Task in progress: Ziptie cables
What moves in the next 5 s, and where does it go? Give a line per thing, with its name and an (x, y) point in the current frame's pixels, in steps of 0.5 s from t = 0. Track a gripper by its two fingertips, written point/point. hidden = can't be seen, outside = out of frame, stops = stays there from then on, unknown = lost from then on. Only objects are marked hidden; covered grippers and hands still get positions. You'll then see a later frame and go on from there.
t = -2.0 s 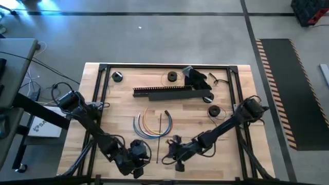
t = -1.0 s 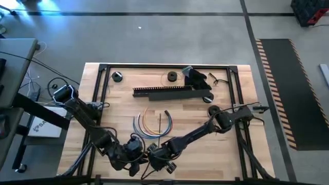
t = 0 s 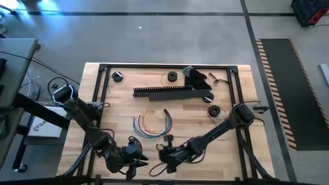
black zip tie: (165, 137) (165, 137) (165, 137) (165, 137) (165, 136) (165, 134) (165, 133) (165, 133) stops
left gripper: (149, 164)/(148, 159) (156, 155)/(156, 148) (162, 146)/(164, 137) (165, 145)/(166, 139) (165, 144)/(165, 142) (167, 142)/(167, 141) (169, 140)/(169, 139) (170, 140)/(170, 138) stops
right gripper: (163, 150)/(163, 147) (165, 146)/(165, 144) (167, 143)/(167, 141) (167, 143)/(167, 140) (170, 135)/(173, 125) (168, 130)/(171, 122) (167, 125)/(169, 119) (173, 128)/(172, 122) (177, 128)/(176, 124) (172, 130)/(172, 127) (169, 131)/(169, 128)

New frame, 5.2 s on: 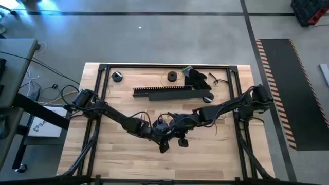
left gripper: (172, 138)/(172, 136) (170, 138)/(170, 137) (168, 139)/(168, 137) (167, 140)/(167, 138) (166, 140)/(166, 139) (167, 140)/(167, 138) (167, 140)/(167, 138) (167, 141)/(167, 139) (167, 142)/(167, 141) (167, 144)/(167, 142) (168, 145)/(168, 143)
right gripper: (169, 131)/(168, 128) (169, 132)/(168, 130) (170, 133)/(169, 131) (170, 133)/(169, 131) (170, 133)/(169, 131) (170, 133)/(169, 131) (170, 134)/(169, 131) (170, 130)/(169, 125) (168, 123)/(168, 116) (166, 121)/(165, 113) (162, 119)/(162, 112)

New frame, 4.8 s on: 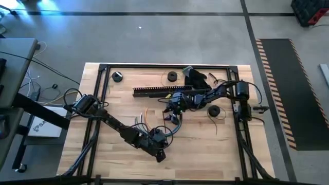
left gripper: (168, 145)/(168, 143) (168, 145)/(168, 144) (168, 145)/(168, 143) (169, 144)/(169, 142) (170, 142)/(170, 141) (170, 141)/(170, 139) (171, 139)/(171, 138) (172, 138)/(172, 136) (172, 136)/(172, 134) stops
right gripper: (164, 120)/(163, 112) (161, 118)/(161, 112) (163, 117)/(163, 115) (165, 120)/(165, 118) (167, 123)/(167, 121) (168, 125)/(168, 123) (168, 124)/(168, 122) (169, 123)/(169, 121) (168, 122)/(168, 120) (167, 123)/(167, 122) (167, 125)/(167, 123)

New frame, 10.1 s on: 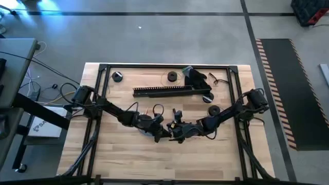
right gripper: (167, 126)/(167, 124) (166, 125)/(166, 124) (166, 126)/(166, 124) (166, 126)/(166, 125) (166, 127)/(166, 125) (166, 127)/(166, 126) (165, 129)/(165, 127) (165, 131)/(165, 129) (165, 133)/(165, 131) (166, 135)/(166, 133) (166, 136)/(166, 133)

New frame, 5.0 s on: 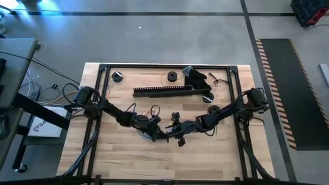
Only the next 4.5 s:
right gripper: (166, 136)/(166, 133) (165, 135)/(165, 132) (164, 134)/(165, 132) (167, 137)/(168, 127) (176, 136)/(179, 122) (168, 138)/(172, 128) (164, 138)/(168, 131) stops

